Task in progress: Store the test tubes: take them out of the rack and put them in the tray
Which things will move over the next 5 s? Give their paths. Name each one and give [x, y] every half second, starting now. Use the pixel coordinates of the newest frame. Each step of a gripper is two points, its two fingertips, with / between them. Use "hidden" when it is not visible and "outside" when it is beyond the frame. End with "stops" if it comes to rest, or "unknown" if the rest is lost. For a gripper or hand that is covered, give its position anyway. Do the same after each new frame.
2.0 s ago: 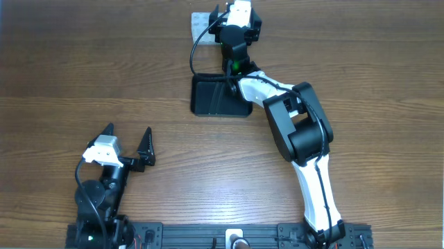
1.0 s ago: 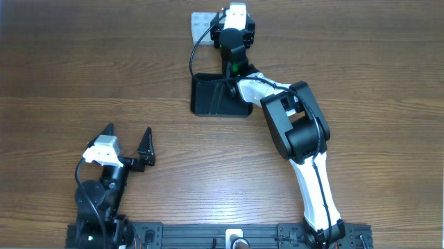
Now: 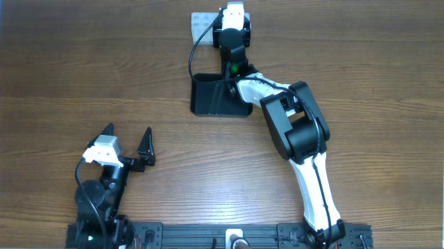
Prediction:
robot's right gripper: [222, 13]/[239, 12] [225, 13]/[238, 12] [229, 13]/[235, 13] [230, 13]/[235, 13] [232, 10]/[235, 10] [232, 8]/[235, 8] [232, 6]/[235, 6] outside outside [222, 43]/[225, 43] [230, 72]/[233, 72]

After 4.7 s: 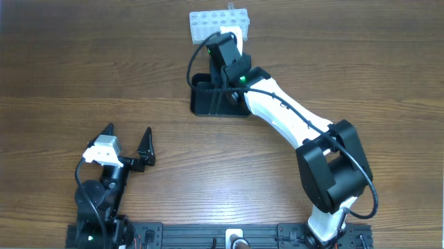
robot's right gripper: [226, 60]/[228, 60] [230, 70]/[232, 70] [229, 71]/[231, 71] [229, 73]/[232, 73] [230, 75]/[233, 75] [231, 76]/[234, 76] [229, 78]/[237, 78] [216, 54]/[229, 52] [218, 7]/[253, 1] [217, 10]/[249, 1] outside

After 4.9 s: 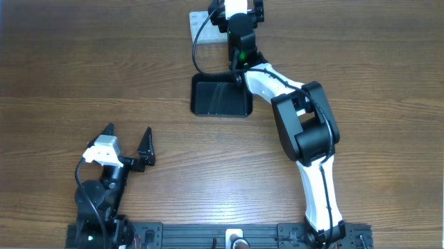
robot's right gripper: outside [221, 1]/outside [221, 3]/[247, 1] [224, 6]/[243, 4] [228, 6]/[239, 5] [230, 5]/[237, 5] [231, 5]/[235, 5] [232, 5]/[235, 5] [230, 4]/[244, 3] outside outside

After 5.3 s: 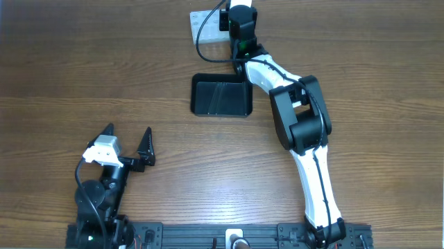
robot's right gripper: outside outside outside outside [237, 12]/[239, 12] [235, 52]/[238, 52] [237, 65]/[239, 66] [236, 72]/[238, 72] [236, 68]/[239, 68] [237, 70]/[239, 71] [234, 71]/[236, 71]

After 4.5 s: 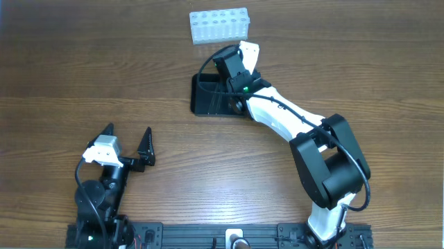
robot's right gripper: [237, 70]/[239, 71] [234, 71]/[236, 71] [233, 73]/[235, 73] [235, 78]/[237, 79] [231, 76]/[240, 78] [206, 29]/[238, 29] [283, 1]/outside [294, 100]/[337, 89] [304, 121]/[346, 117] [311, 124]/[351, 126] [310, 126]/[349, 128]

